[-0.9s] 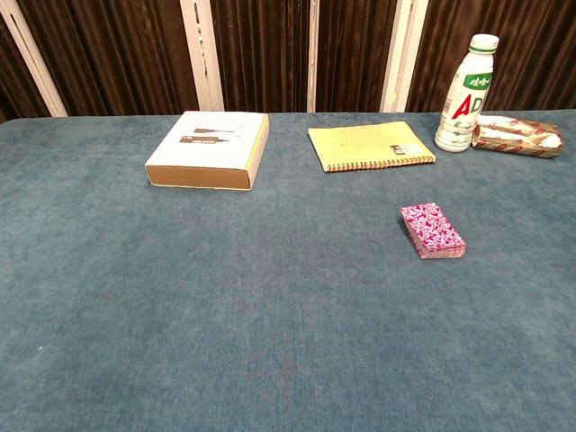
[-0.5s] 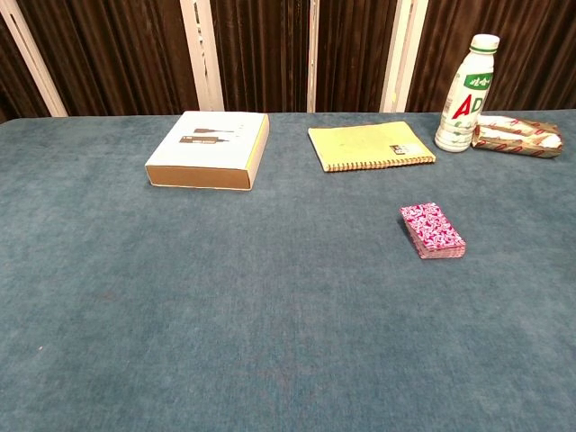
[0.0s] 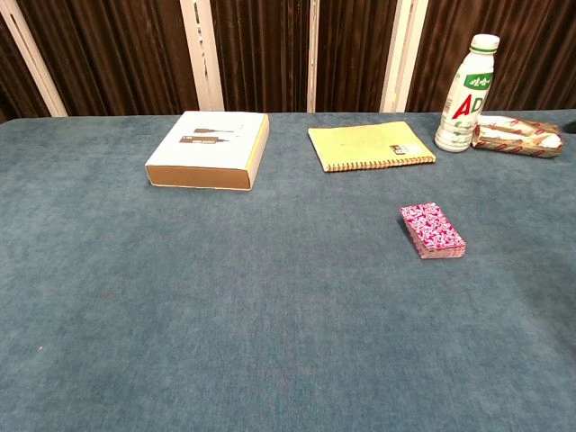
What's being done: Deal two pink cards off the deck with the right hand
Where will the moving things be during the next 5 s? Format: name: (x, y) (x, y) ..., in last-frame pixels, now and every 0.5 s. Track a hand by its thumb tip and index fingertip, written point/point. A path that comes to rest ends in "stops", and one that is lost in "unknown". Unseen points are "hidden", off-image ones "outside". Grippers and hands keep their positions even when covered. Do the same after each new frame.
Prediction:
pink patterned card: (432, 226) (432, 226) (432, 226) (432, 226) (432, 226) (431, 225) (432, 228) (430, 221) (464, 194) (499, 215) (496, 221)
right robot hand: (574, 216)/(563, 129) (481, 235)/(436, 149) (434, 248)/(394, 179) (428, 242)/(397, 187) (436, 248)/(405, 196) (437, 251)/(410, 201) (441, 255)/(416, 208) (436, 247)/(415, 200) (472, 220)/(452, 174) (508, 240)/(485, 194) (495, 244)/(465, 188)

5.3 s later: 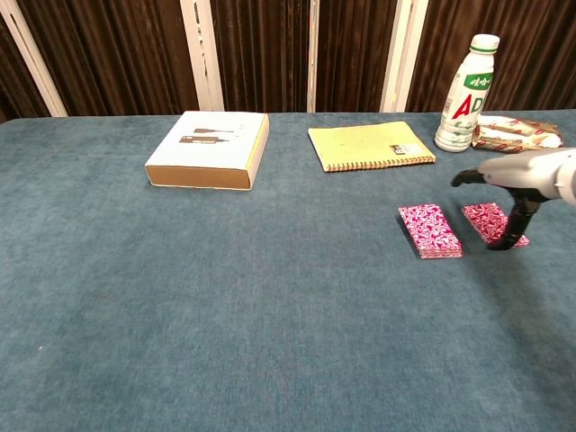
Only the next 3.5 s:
pink patterned card: (430, 229) (430, 229) (430, 229) (429, 232) (430, 224) (404, 229) (364, 248) (353, 266)
right robot hand: (487, 247)/(453, 185) (460, 250)/(427, 192) (445, 256)/(415, 201) (442, 259)/(417, 210) (444, 250)/(419, 204) (419, 255)/(393, 207) (383, 274)/(355, 218) (383, 287)/(345, 214)

